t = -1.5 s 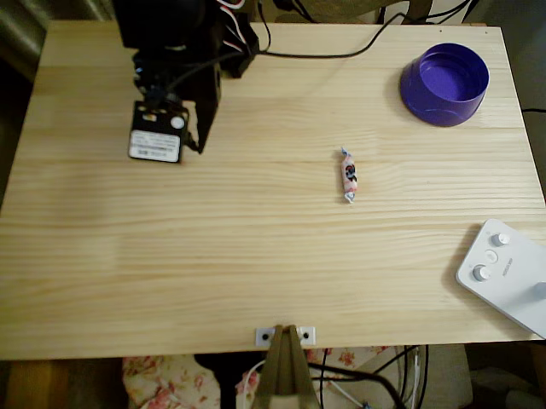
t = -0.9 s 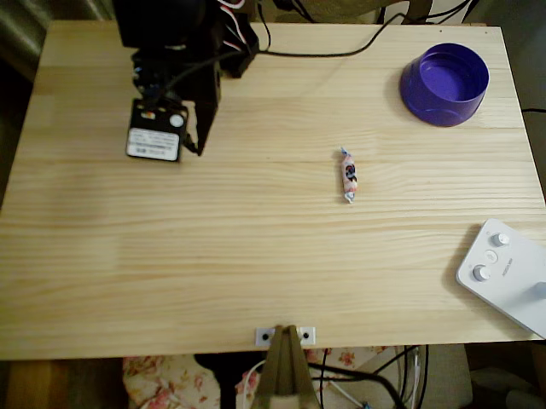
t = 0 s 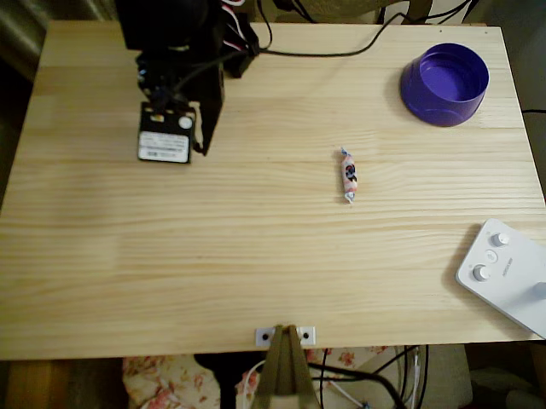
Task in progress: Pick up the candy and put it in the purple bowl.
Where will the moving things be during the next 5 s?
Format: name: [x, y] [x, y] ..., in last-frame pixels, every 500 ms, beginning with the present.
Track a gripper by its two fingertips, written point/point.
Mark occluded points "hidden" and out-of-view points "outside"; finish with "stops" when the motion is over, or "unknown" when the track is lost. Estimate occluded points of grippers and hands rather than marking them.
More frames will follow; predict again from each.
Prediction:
gripper: [205, 154]/[205, 154] [212, 150]/[212, 150] [267, 125]/[267, 125] [314, 120]/[313, 120] [337, 138]/[336, 138] [360, 149]/[359, 149] [365, 159]/[348, 160] [363, 169]/[346, 169] [354, 179]/[337, 178] [356, 181]/[346, 181] [343, 180]/[333, 180]

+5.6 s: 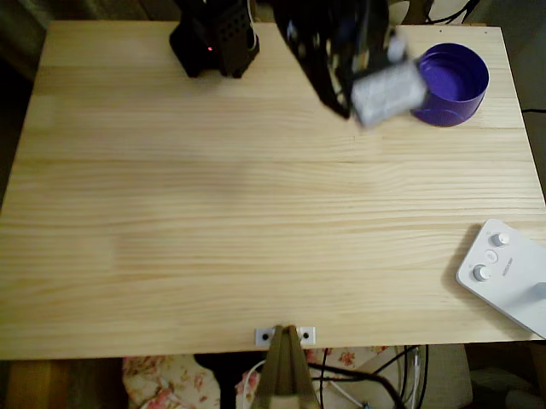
pink wrapped candy: hidden hidden hidden [479, 38] [471, 50] [459, 68] [446, 87] [446, 87] hidden [446, 87] [446, 87]
gripper: [363, 115]/[350, 120] outside outside [497, 15]/[493, 27] [489, 45]/[485, 56] [475, 52]/[465, 74] [478, 51]/[468, 70] [470, 72]/[470, 72] [332, 189]/[332, 189] [221, 193]/[221, 193] [210, 169]/[209, 169]

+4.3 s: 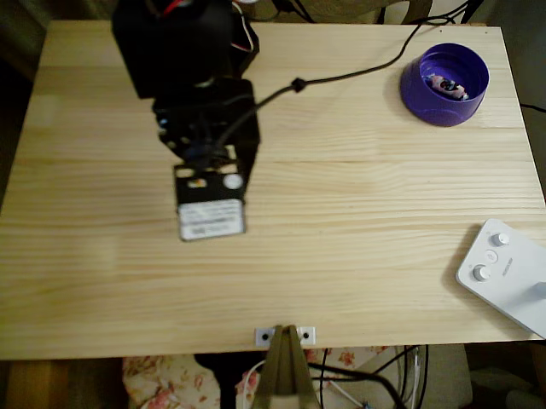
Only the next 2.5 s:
gripper: [241, 199]/[241, 199] [209, 179]/[208, 179] [203, 168]/[203, 168] stops

